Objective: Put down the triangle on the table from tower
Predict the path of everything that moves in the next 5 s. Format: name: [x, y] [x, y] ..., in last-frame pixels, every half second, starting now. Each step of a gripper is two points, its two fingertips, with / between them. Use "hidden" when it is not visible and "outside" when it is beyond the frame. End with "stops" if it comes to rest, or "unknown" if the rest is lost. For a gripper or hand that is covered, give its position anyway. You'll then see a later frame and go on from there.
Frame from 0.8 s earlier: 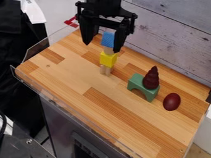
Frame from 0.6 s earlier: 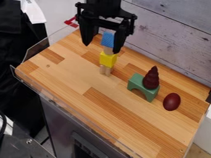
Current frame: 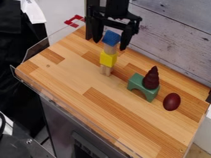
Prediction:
blue triangular block: [111, 38] [111, 38] [111, 39] [109, 39] [108, 39] [107, 33] [88, 29] [68, 35] [68, 56] [67, 63] [68, 63]
black robot gripper: [96, 42]/[122, 50] [90, 40]/[117, 47] [93, 45]/[116, 51] [96, 49]/[114, 54] [97, 49]/[114, 53] [96, 44]/[114, 49] [77, 41]/[96, 44] [58, 49]/[76, 49] [60, 69]/[76, 68] [60, 71]/[77, 71] [64, 58]/[85, 59]

